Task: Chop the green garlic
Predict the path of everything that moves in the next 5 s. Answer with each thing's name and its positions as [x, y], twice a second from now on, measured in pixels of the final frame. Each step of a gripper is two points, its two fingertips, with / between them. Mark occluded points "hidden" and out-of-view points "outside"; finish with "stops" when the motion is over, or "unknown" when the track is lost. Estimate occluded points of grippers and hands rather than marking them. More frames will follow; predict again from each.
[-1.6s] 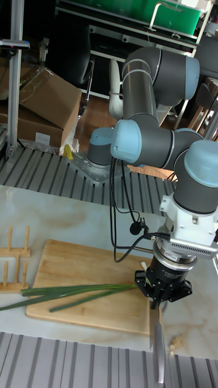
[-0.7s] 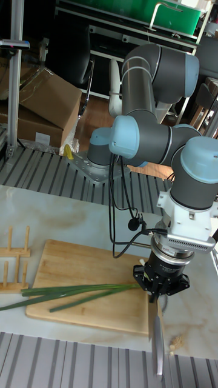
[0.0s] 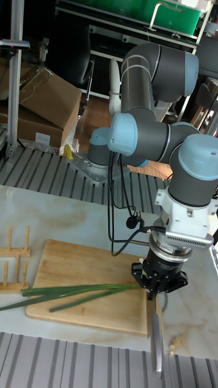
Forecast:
steel cleaver knife: [154, 318] [161, 313] [167, 307] [172, 302] [172, 299] [173, 296] [172, 294] [170, 292] [169, 291] [169, 289] [169, 287]
white-tipped garlic piece: [146, 267] [146, 267] [146, 267] [146, 267] [146, 267] [146, 267] [146, 267] [146, 267] [146, 267] [144, 266] [142, 266]
pale green garlic piece: hidden hidden hidden [150, 280] [150, 280] [149, 280] [149, 280] [148, 280] [146, 280] [144, 280] [143, 280]
black two-finger gripper: [149, 299]/[152, 300] [156, 294]/[159, 294] [163, 289]/[166, 289] [169, 284]/[171, 285] [167, 282]/[170, 282] [166, 279]/[168, 279] [164, 277]/[166, 276] [161, 275]/[163, 275] [159, 275]/[161, 274] [157, 274]/[159, 273] [156, 272]/[158, 271]

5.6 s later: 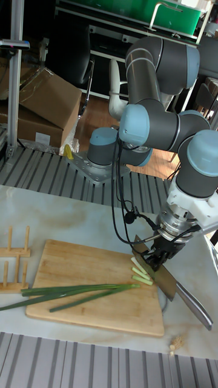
steel cleaver knife: [169, 284] [169, 280] [169, 277] [169, 275] [168, 275] [168, 274] [168, 272] [167, 271] [166, 271] [165, 271] [166, 278]
white-tipped garlic piece: [139, 266] [139, 266] [139, 266] [139, 266] [138, 267] [138, 268] [138, 268] [137, 269] [136, 270] stops
black two-finger gripper: [154, 270]/[156, 269] [153, 268]/[155, 267] [153, 266]/[155, 265] [152, 265]/[154, 264] [151, 266]/[153, 265] [151, 265]/[152, 264] [150, 264]/[151, 262] [149, 263]/[151, 262] [148, 263]/[150, 262] [147, 264]/[149, 262] [152, 267]/[154, 266]

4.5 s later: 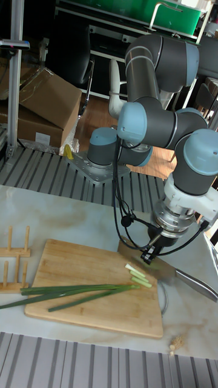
steel cleaver knife: [165, 271] [166, 278] [167, 285] [165, 290] [163, 294] [160, 298] [158, 299] [156, 297] [153, 295] [152, 292] [152, 288]
pale green garlic piece: [141, 282] [141, 282] [141, 282] [141, 282] [141, 282] [141, 282] [141, 282] [140, 282] [139, 281] [137, 280] [136, 280]
black two-finger gripper: [147, 264]/[149, 262] [152, 267]/[154, 266] [157, 270]/[159, 269] [159, 273]/[162, 273] [160, 277]/[162, 277] [159, 280]/[162, 280] [158, 281]/[160, 282] [156, 280]/[158, 280] [153, 278]/[156, 279] [152, 276]/[154, 276] [151, 272]/[153, 273]

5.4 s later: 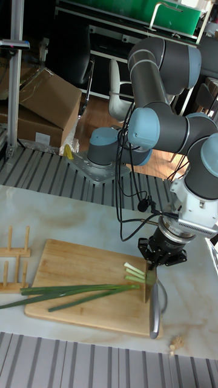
steel cleaver knife: [152, 286] [151, 282] [150, 279] [150, 277] [151, 276] [152, 278] [153, 280] [152, 280] [152, 281] [151, 282] [150, 280]
white-tipped garlic piece: [134, 269] [132, 268] [130, 267] [129, 266] [129, 266] [129, 266] [129, 266] [129, 266] [128, 266] [127, 265] [125, 264]
pale green garlic piece: [136, 274] [134, 273] [132, 272] [131, 271] [130, 271] [130, 271] [130, 271] [130, 271] [130, 271] [130, 271] [128, 271]
pale green garlic piece: [135, 279] [133, 278] [131, 276] [130, 275] [129, 274] stops
black two-finger gripper: [150, 270]/[152, 270] [147, 266]/[150, 266] [145, 263]/[147, 263] [144, 261]/[147, 261] [145, 260]/[147, 260] [146, 262]/[148, 262] [146, 264]/[149, 264] [146, 265]/[148, 264] [145, 266]/[147, 265] [144, 266]/[146, 266] [142, 264]/[144, 264]

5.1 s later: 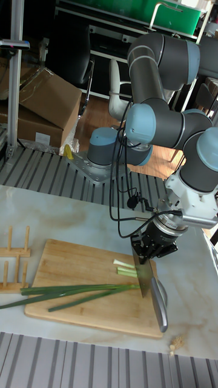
steel cleaver knife: [149, 280] [152, 279] [154, 279] [152, 280] [149, 281] [145, 286] [139, 295] [134, 301] [131, 301] [128, 302] [129, 302]
black two-finger gripper: [141, 264]/[144, 264] [143, 263]/[146, 263] [145, 263]/[148, 263] [143, 263]/[145, 263] [139, 263]/[141, 263] [134, 267]/[137, 266] [128, 276]/[130, 275] [123, 282]/[125, 281] [119, 282]/[122, 282] stops

